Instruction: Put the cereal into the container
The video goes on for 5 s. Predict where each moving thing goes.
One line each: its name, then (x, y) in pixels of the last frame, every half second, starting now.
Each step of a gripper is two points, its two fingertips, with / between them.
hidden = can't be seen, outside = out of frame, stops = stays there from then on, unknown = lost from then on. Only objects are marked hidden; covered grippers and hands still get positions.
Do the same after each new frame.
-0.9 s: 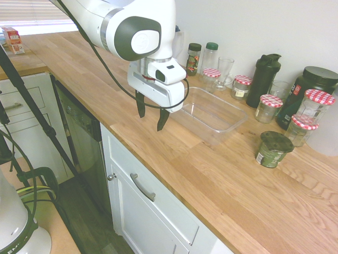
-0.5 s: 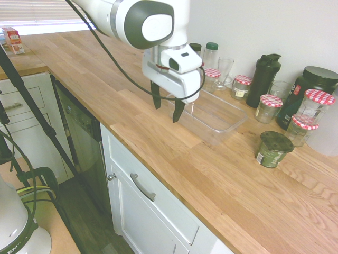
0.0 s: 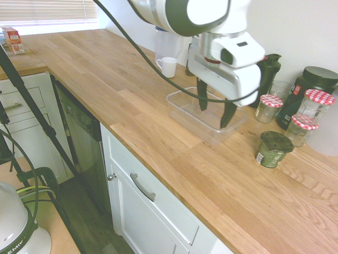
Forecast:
green cereal cup: (274, 149) (274, 149) (274, 149) (274, 149) (275, 150) (275, 149) (275, 135) (258, 100) (219, 97) (210, 111) (211, 112)
gripper: (229, 129)/(210, 112) (257, 167)/(238, 146) (261, 169)/(244, 149) (265, 165)/(249, 145) (273, 166)/(258, 147) (279, 163)/(264, 144) (280, 159)/(266, 141) (267, 95)/(253, 84) (220, 110)/(208, 100) (215, 120)/(204, 109) (216, 121)/(205, 111)

